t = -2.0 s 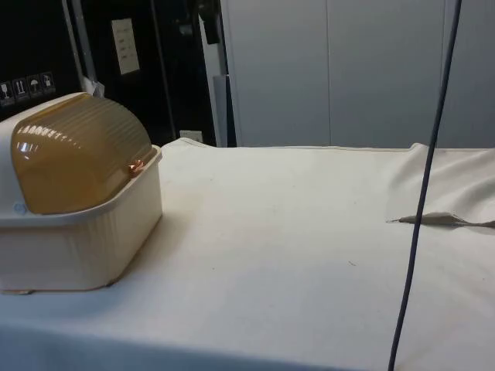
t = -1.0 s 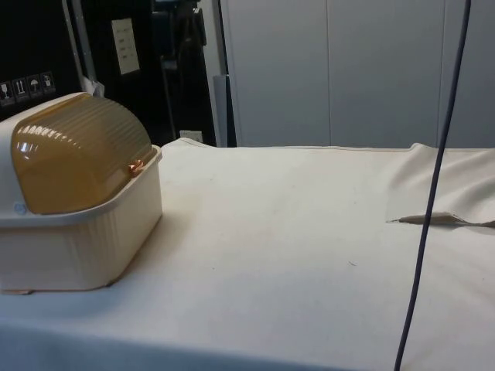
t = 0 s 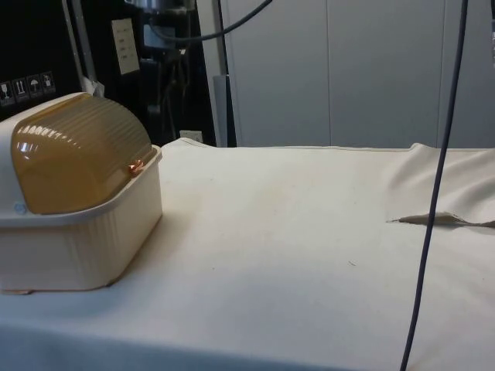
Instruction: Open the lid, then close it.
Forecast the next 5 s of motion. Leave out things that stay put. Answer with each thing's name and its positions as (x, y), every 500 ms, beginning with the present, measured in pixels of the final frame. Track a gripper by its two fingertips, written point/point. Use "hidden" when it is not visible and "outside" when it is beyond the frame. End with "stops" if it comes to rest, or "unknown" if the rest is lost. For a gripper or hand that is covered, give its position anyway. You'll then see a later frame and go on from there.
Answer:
black robot gripper: (155, 128)/(176, 113) (152, 145)/(171, 128) (148, 164)/(166, 146) (146, 175)/(166, 155) (147, 176)/(158, 164) (151, 174)/(154, 171) (153, 175)/(156, 172) (153, 175)/(155, 172) (148, 175)/(152, 172) (144, 173)/(147, 170) (141, 173)/(144, 170)

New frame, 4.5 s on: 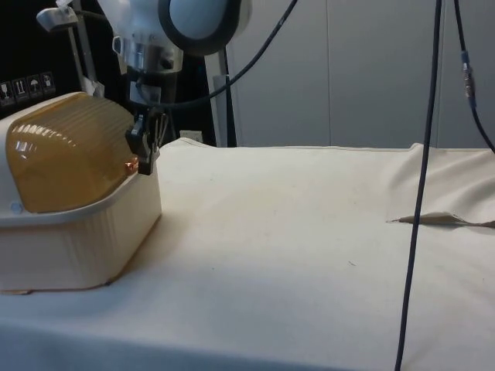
amber translucent lid: (73, 152) (72, 152) (70, 152) (69, 152) (63, 147) (57, 144) (52, 141) (52, 138) stops
black robot gripper: (144, 173)/(147, 170) (141, 173)/(144, 170) (138, 172)/(141, 169) (135, 172)/(138, 169) (128, 155)/(131, 153) (117, 146)/(121, 144) (107, 136)/(110, 135) (96, 128)/(99, 127) (83, 113)/(86, 112) (73, 87)/(77, 86) (62, 58)/(65, 57)

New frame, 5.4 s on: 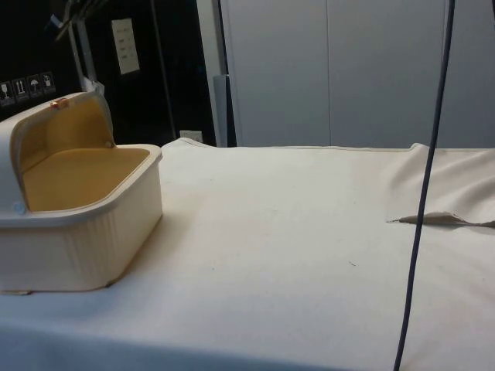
black robot gripper: (54, 40)/(57, 39) (54, 46)/(57, 45) (57, 56)/(61, 55) (60, 65)/(64, 65) (49, 66)/(62, 63) (34, 65)/(59, 59) (19, 63)/(56, 55) (28, 66)/(42, 63) (36, 77)/(40, 76) (42, 91)/(46, 90) (46, 96)/(50, 95)

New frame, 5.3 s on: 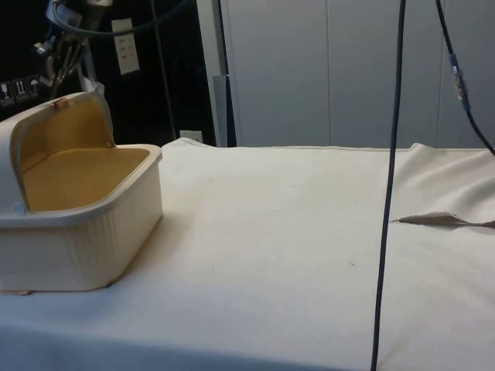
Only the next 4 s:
amber translucent lid: (50, 136) (51, 136) (54, 136) (59, 138) (68, 146) (78, 153) stops
black robot gripper: (49, 98)/(53, 97) (53, 101)/(57, 100) (61, 105)/(65, 104) (79, 113)/(84, 111) (102, 123)/(106, 120) (123, 131)/(126, 129) (142, 138)/(146, 135) (155, 144)/(160, 140) (159, 151)/(170, 143)

